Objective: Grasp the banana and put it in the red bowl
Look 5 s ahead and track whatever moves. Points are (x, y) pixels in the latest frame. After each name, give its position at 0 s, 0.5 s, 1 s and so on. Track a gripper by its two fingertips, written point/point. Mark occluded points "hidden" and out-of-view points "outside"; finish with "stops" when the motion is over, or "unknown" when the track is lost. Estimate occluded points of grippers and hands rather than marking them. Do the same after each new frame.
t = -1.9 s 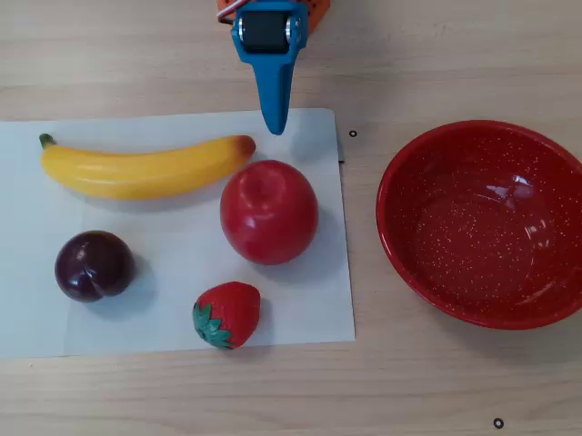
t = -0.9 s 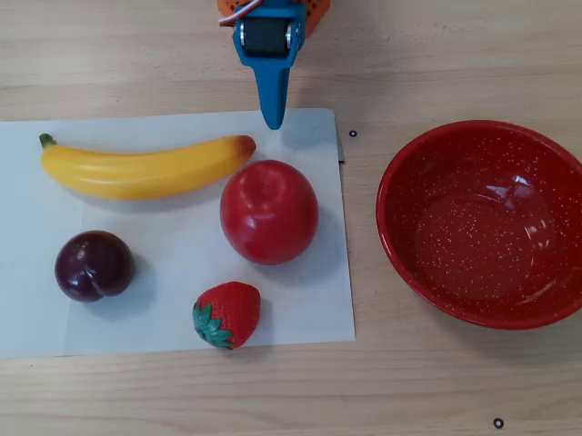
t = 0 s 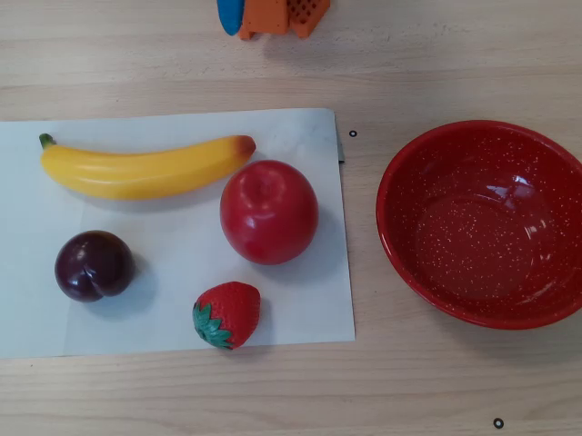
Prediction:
yellow banana: (147, 172) (147, 172) (147, 172) (147, 172) (147, 172) (147, 172) (147, 172) (148, 168) (151, 160) (119, 141) (127, 133)
blue robot gripper: (231, 34)/(233, 29) (168, 36)/(172, 32) (153, 85)/(155, 77) (143, 142)/(143, 116) (143, 193)/(138, 136) (143, 214)/(137, 144) (144, 235)/(135, 152) (144, 234)/(135, 155) (146, 200)/(135, 151) (110, 186)/(103, 127) (124, 182)/(116, 116)

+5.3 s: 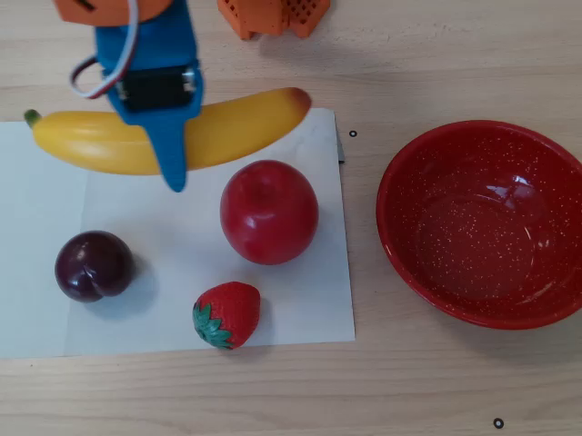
yellow banana: (170, 138) (311, 107) (452, 75) (477, 170) (501, 213) (510, 208) stops
blue robot gripper: (178, 190)/(165, 121) (340, 150)/(309, 89) (502, 111)/(453, 58) (533, 195)/(478, 150) (555, 209)/(491, 179) (495, 157)/(464, 138) (383, 72)/(374, 62) (319, 66)/(317, 58) (279, 89)/(279, 80) (283, 138)/(282, 126) (279, 139)/(278, 127)

